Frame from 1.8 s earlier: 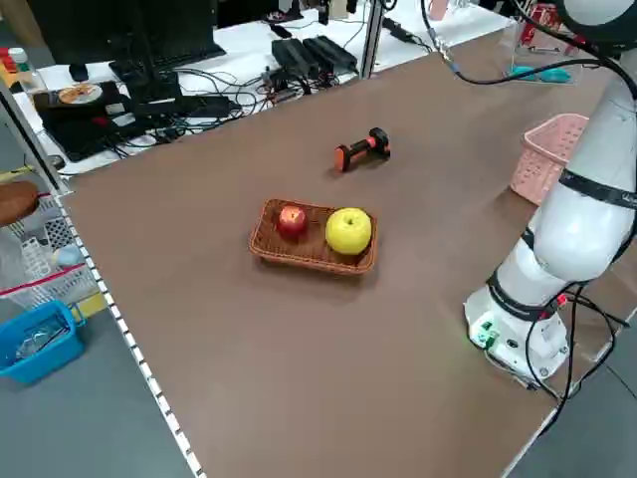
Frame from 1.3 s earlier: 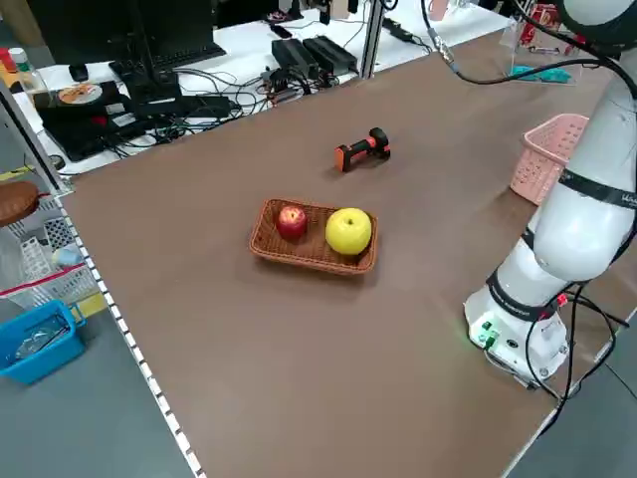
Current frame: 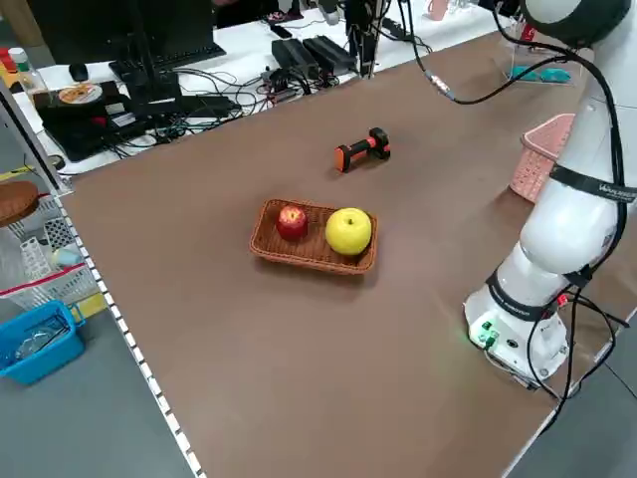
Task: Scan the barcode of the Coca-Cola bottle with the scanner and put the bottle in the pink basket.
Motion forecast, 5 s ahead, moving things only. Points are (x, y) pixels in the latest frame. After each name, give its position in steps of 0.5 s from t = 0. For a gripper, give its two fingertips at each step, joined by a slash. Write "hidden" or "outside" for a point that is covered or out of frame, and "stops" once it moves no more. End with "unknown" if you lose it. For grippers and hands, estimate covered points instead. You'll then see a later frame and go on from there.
left gripper: (353, 60)/(365, 77) (355, 78)/(370, 93) (357, 96)/(375, 109) (359, 115)/(380, 125) (357, 124)/(380, 140) (355, 132)/(378, 150) (355, 137)/(376, 155) (355, 142)/(373, 159) stops

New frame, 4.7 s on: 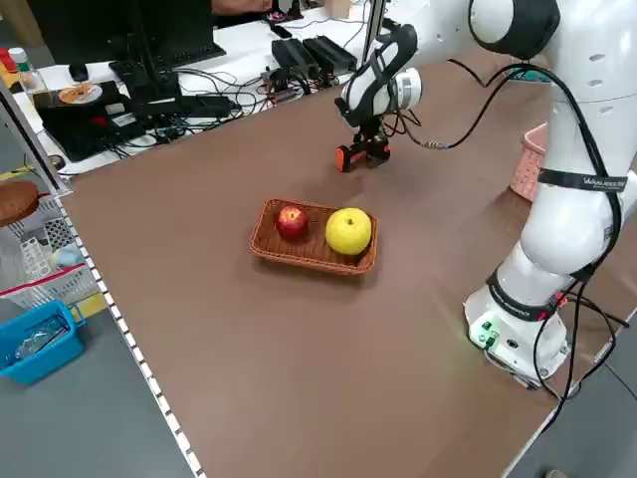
black and orange barcode scanner: (362, 150) (363, 151) (363, 151) (373, 115) (380, 85) (390, 76) (399, 68) (403, 64) stops
red Coca-Cola bottle: hidden hidden hidden hidden (481, 46) (470, 50) (458, 54) (452, 53) (450, 49) stops
left gripper: (358, 144)/(370, 158) (359, 145)/(368, 158) (359, 146)/(365, 157) (368, 111)/(374, 121) (375, 81)/(381, 91) (385, 73)/(391, 83) (394, 65)/(400, 75) (398, 62)/(404, 71) stops
right gripper: outside outside outside outside (489, 25)/(497, 32) (480, 29)/(488, 37) (471, 33)/(478, 42) (467, 32)/(474, 41) (466, 27)/(473, 37) stops

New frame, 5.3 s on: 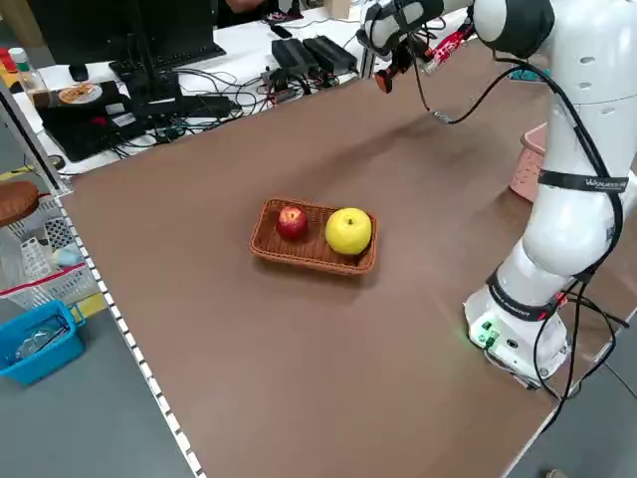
black and orange barcode scanner: (403, 64) (402, 69) (398, 77) (384, 100) (370, 124) (361, 139) (361, 142) (361, 145) stops
red Coca-Cola bottle: (446, 48) (457, 39) (466, 32) hidden hidden hidden hidden hidden hidden hidden hidden
left gripper: (398, 61)/(404, 71) (397, 66)/(403, 76) (393, 74)/(399, 84) (379, 97)/(385, 107) (365, 120)/(372, 129) (356, 135)/(363, 144) (356, 138)/(364, 147) (356, 141)/(364, 150) (354, 142)/(366, 152) (350, 138)/(370, 152) (344, 122)/(361, 139)
right gripper: (463, 26)/(470, 36) (469, 18)/(477, 27) (475, 12)/(483, 20) outside outside outside outside outside outside outside outside

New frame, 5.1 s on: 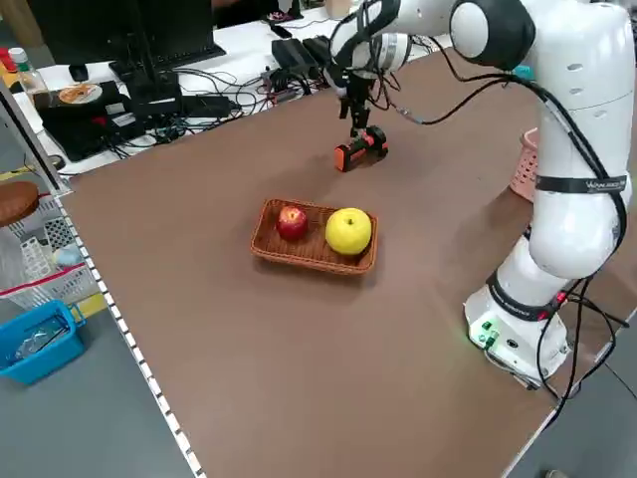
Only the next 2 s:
left gripper: (342, 118)/(358, 136) (293, 117)/(308, 104) outside outside outside

